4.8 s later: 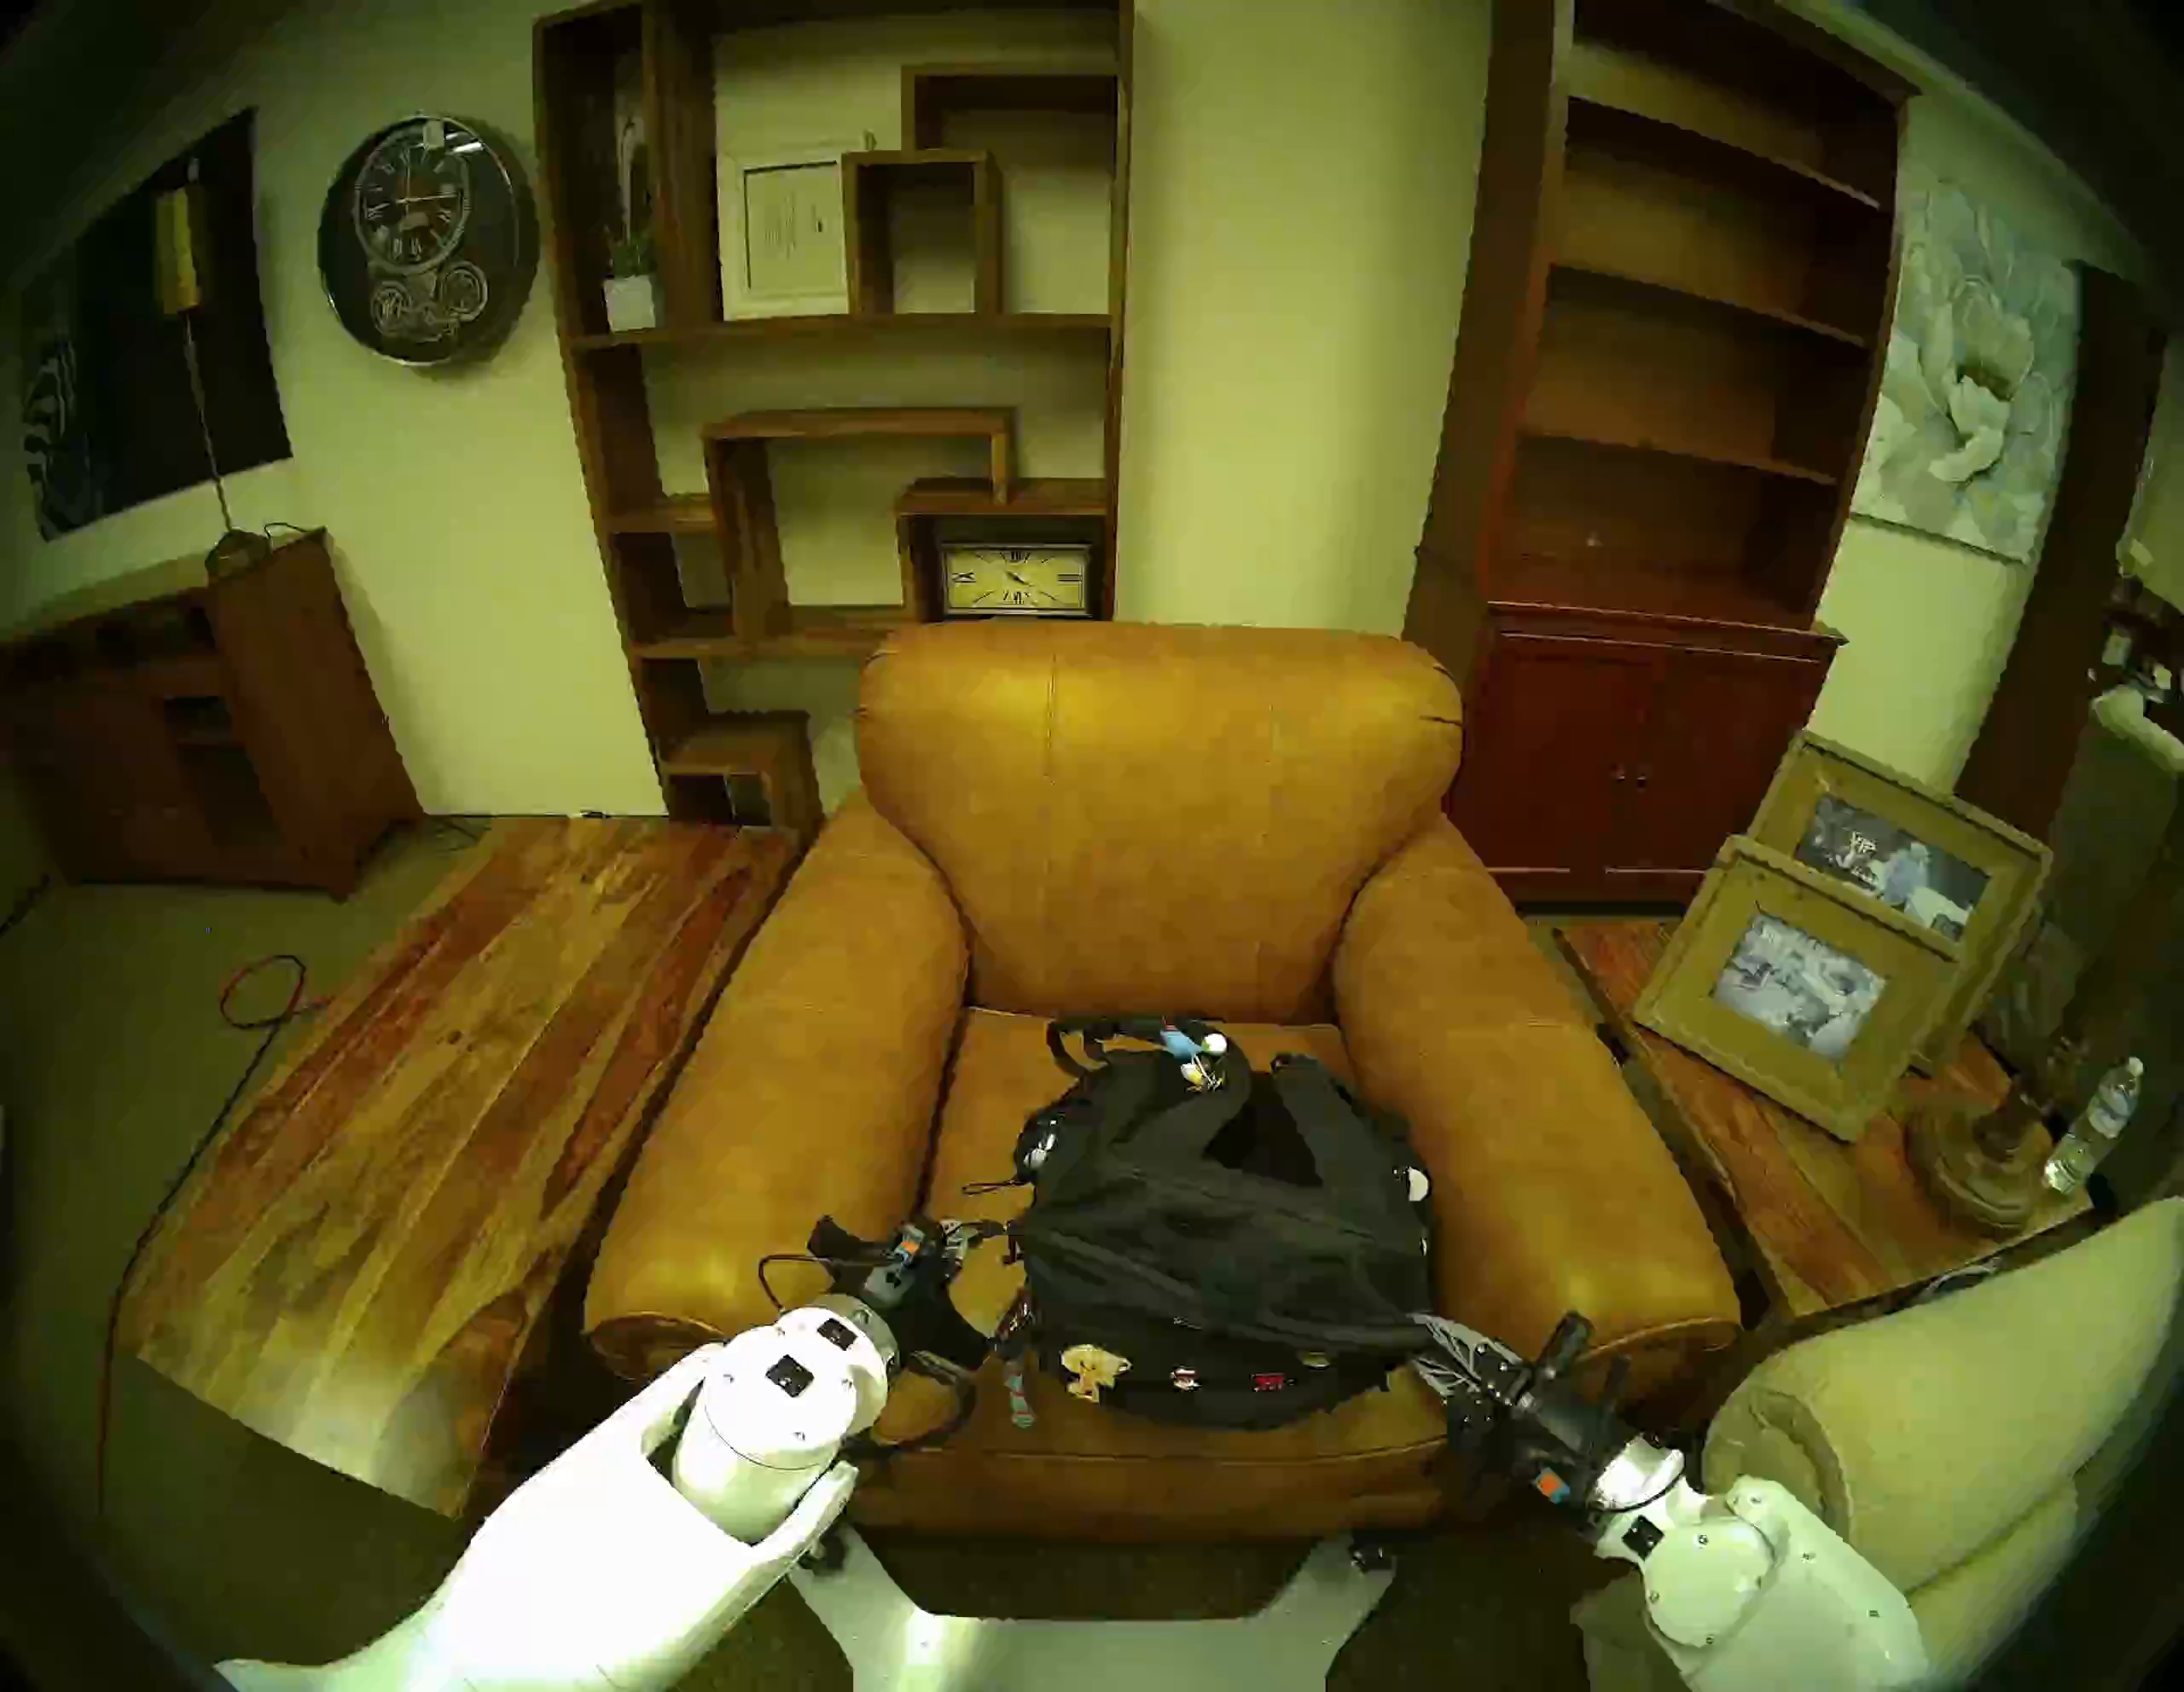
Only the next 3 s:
robot's left gripper: [960, 1225]/[962, 1227] [968, 1226]/[970, 1228] [874, 1185]/[954, 1237] [840, 1169]/[938, 1219] [790, 1168]/[899, 1208] [740, 1206]/[850, 1251] [755, 1260]/[863, 1310]
robot's right gripper: [1404, 1308]/[1399, 1315] [1409, 1306]/[1405, 1313] [1473, 1254]/[1410, 1337] [1603, 1203]/[1498, 1270] [1604, 1196]/[1475, 1238] [1587, 1245]/[1467, 1274] [1540, 1316]/[1435, 1341]

